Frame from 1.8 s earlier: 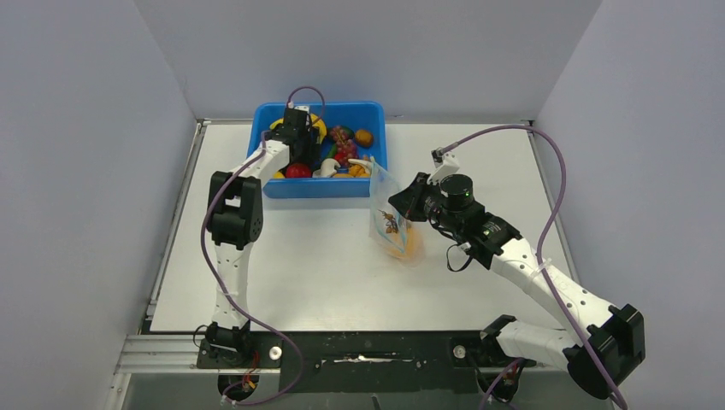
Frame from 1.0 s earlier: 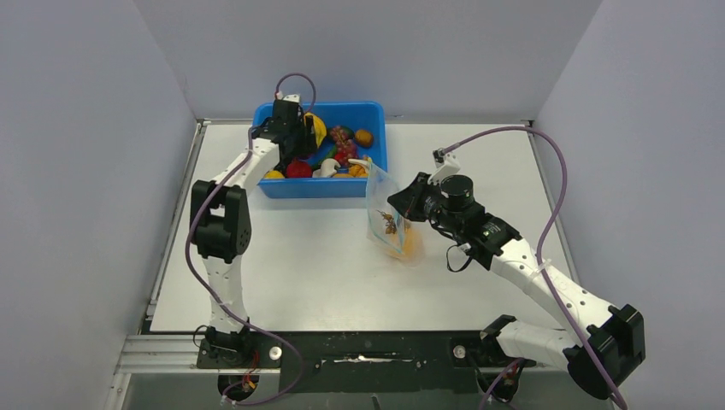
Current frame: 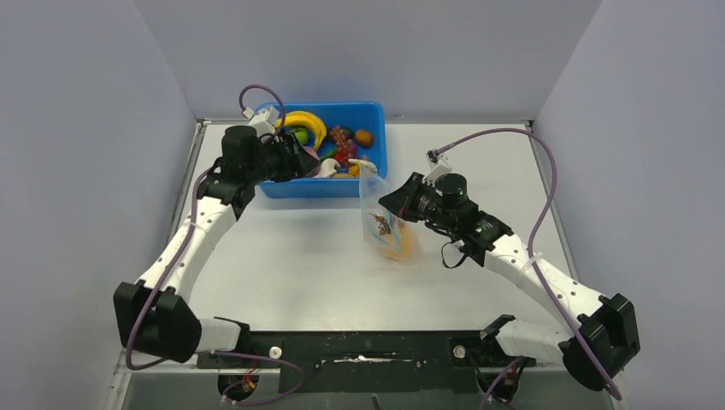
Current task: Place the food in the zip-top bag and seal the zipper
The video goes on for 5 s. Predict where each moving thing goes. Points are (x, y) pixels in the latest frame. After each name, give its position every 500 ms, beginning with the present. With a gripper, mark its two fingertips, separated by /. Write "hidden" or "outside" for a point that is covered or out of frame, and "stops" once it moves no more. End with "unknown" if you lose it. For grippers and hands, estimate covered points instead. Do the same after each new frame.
red onion: (307, 161) (335, 181) (355, 199) (355, 206) (357, 211) (368, 217) (371, 215) (375, 213) (378, 212) (381, 211) (384, 210)
robot's left gripper: (299, 165)/(318, 162) (338, 188)/(350, 189) (351, 203)/(363, 204) (348, 207)/(363, 207) (345, 212)/(363, 211) (335, 204)/(358, 204) (313, 187)/(335, 186) (299, 158)/(313, 155) (290, 135)/(308, 127) (296, 135)/(310, 124) (308, 138)/(321, 128)
robot's right gripper: (380, 200)/(382, 201) (374, 198)/(375, 198) (370, 200)/(372, 201) (370, 199)/(372, 199) (370, 199)/(372, 199) (370, 199)/(372, 199) (377, 196)/(379, 196) (386, 195)/(388, 195) (390, 194)/(392, 194) stops

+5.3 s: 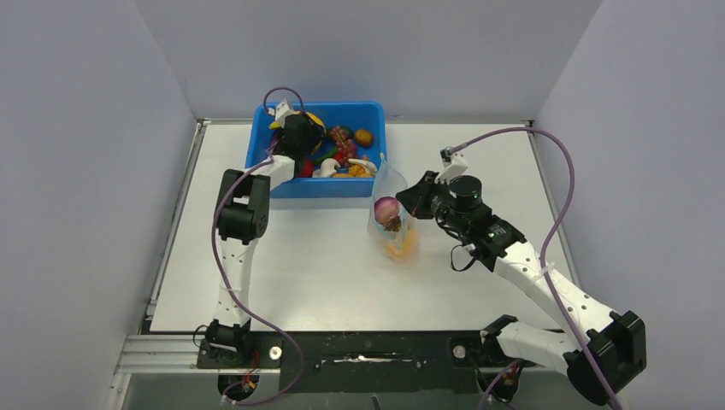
clear zip-top bag: (392, 215) (393, 215) (394, 215) (388, 218) (378, 222) (377, 223) (376, 223) (374, 224) (372, 224) (372, 225) (371, 230)
red onion: (386, 210) (388, 210) (390, 210) (381, 213) (367, 219) (367, 221) (367, 221) (365, 222) (365, 222) (366, 221) hidden
yellow banana bunch: (301, 125) (300, 127) (300, 127) (305, 131) (316, 162) (339, 198) (355, 225) (361, 239) (361, 241) (358, 234) (357, 225)
robot's left gripper: (312, 134)/(320, 128) (313, 134)/(320, 130) (310, 132)/(317, 127) (312, 133)/(319, 130) (324, 170)/(330, 168) (352, 209)/(355, 208) (357, 241)/(360, 241) (362, 254)/(365, 254) (365, 259)/(367, 260) (360, 241)/(362, 241) (360, 238)/(359, 238)
robot's right gripper: (398, 195)/(400, 195) (397, 198)/(399, 198) (396, 199)/(398, 200) (390, 201)/(391, 201) (375, 202)/(377, 202) (373, 202)/(375, 202) (374, 198)/(376, 197) (372, 201)/(374, 201) (370, 202)/(372, 202) (369, 206)/(370, 206) (363, 208)/(365, 208)

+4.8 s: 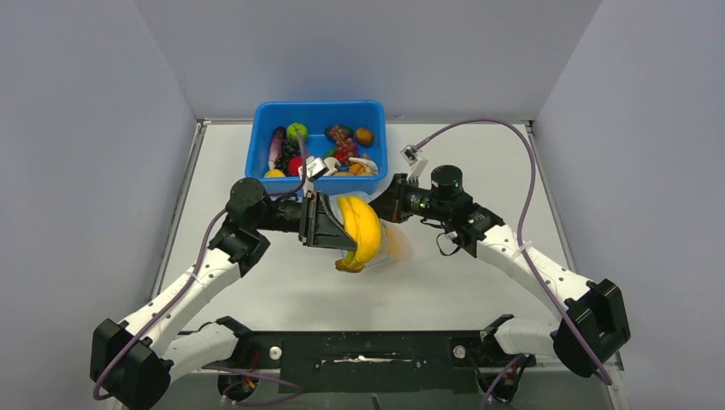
red onion: hidden (353, 234) (355, 232) hidden hidden hidden (362, 218) (359, 215) (357, 215) (357, 215) hidden
yellow banana bunch: (359, 232) (355, 214) (361, 218) (379, 229) (378, 230) (365, 233) (363, 242) (370, 254) (368, 252) (366, 246) (364, 232)
orange toy pineapple: (391, 242) (381, 243) (378, 241) hidden hidden (386, 235) (390, 229) (388, 219) (388, 219) (387, 219) hidden
robot's left gripper: (358, 244)/(357, 244) (359, 221)/(361, 218) (364, 224)/(365, 219) (382, 239)/(381, 234) (375, 227)/(373, 222) (365, 235)/(366, 230) (347, 210)/(357, 202) (331, 249)/(346, 248) (342, 275)/(362, 282) (353, 274)/(370, 284) (365, 270)/(368, 271)

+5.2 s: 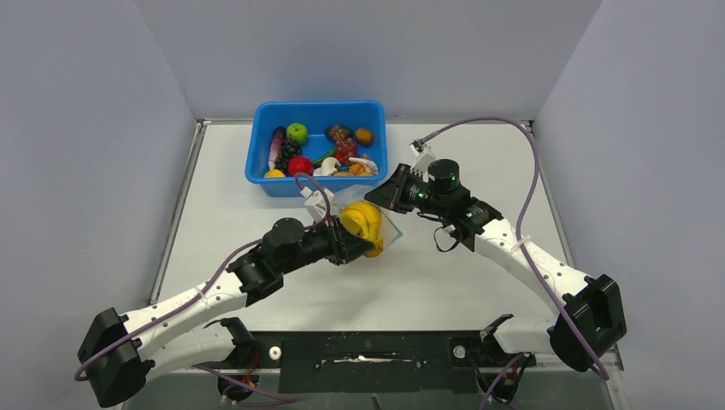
clear zip-top bag: (365, 222) (360, 232) (362, 231) (368, 226) (363, 224) (343, 222) (359, 226) (370, 226) (376, 226) stops
red onion: hidden hidden hidden hidden (336, 227) (309, 224) (342, 223) (365, 219) (374, 218) stops
yellow banana bunch: (362, 225) (354, 230) (349, 228) (355, 221) (354, 220) (334, 225) (358, 221) (372, 220) (379, 221) stops
orange toy pineapple: hidden hidden (380, 247) (383, 243) (371, 248) (334, 259) (355, 257) (368, 255) (377, 257) (385, 260) (386, 260)
robot's left gripper: (370, 243)/(373, 244) (353, 231)/(357, 230) (340, 208)/(360, 204) (321, 242)/(338, 238) (336, 233)/(338, 232) (351, 197)/(352, 196) (350, 204)/(351, 203) (346, 199)/(355, 197) (316, 178)/(338, 174) (285, 151)/(304, 146) (283, 125)/(307, 124)
robot's right gripper: (365, 197)/(367, 198) (359, 204)/(361, 204) (362, 189)/(363, 190) (370, 187)/(371, 189) (370, 191)/(372, 192) (376, 197)/(378, 197) (384, 199)/(386, 199) (391, 201)/(393, 201) (397, 199)/(400, 199) stops

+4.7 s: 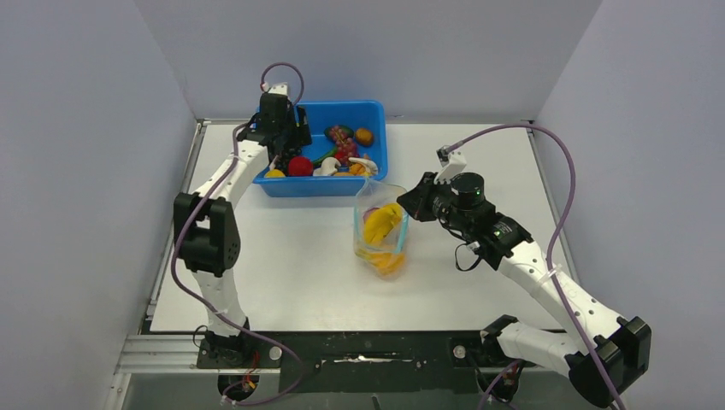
green apple: hidden (297, 133) (297, 133) hidden hidden hidden (313, 138) (330, 161) (354, 189) (368, 204) (368, 206)
robot's left gripper: (282, 140)/(306, 137) (282, 122)/(306, 122) (284, 124)/(308, 125) (289, 135)/(308, 136) (291, 133)/(309, 134) (288, 114)/(307, 113) (294, 125)/(312, 122) (320, 173)/(335, 172) (347, 199)/(360, 200) (356, 207)/(372, 209) (355, 207)/(375, 210)

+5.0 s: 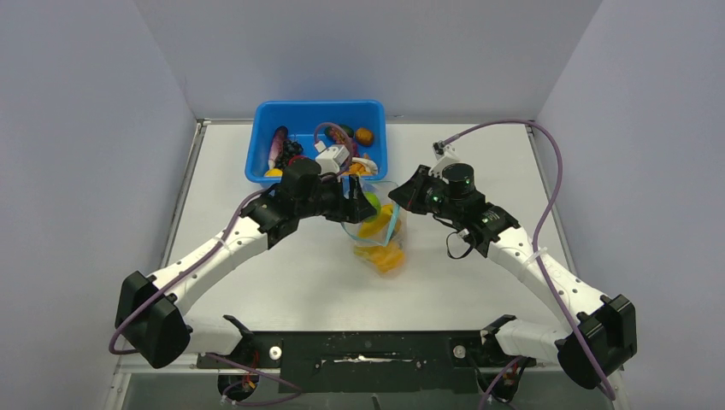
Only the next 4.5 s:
clear zip-top bag: (376, 227) (375, 227) (377, 225) (383, 225) (386, 225) (399, 225) stops
red onion: (374, 217) (375, 216) (374, 216) (379, 216) (381, 216) (390, 213) stops
yellow banana bunch: (376, 223) (376, 222) (379, 221) (384, 220) (386, 219) (393, 219) stops
green apple: (368, 206) (369, 235) (373, 237) (378, 238) (379, 238) (392, 238) (396, 240) stops
orange toy pineapple: (384, 258) (385, 257) (387, 257) (394, 257) (397, 256) (416, 248) stops
robot's left gripper: (355, 207)/(375, 211) (351, 206)/(373, 210) (335, 191)/(360, 194) (307, 171)/(327, 168) (312, 150)/(332, 147) (328, 140)/(348, 134) (332, 148)/(352, 142) (337, 147)/(350, 143) (345, 146)/(349, 144) (342, 145)/(346, 144)
robot's right gripper: (390, 194)/(392, 194) (390, 194)/(392, 194) (396, 193)/(398, 193) (401, 193)/(404, 193) stops

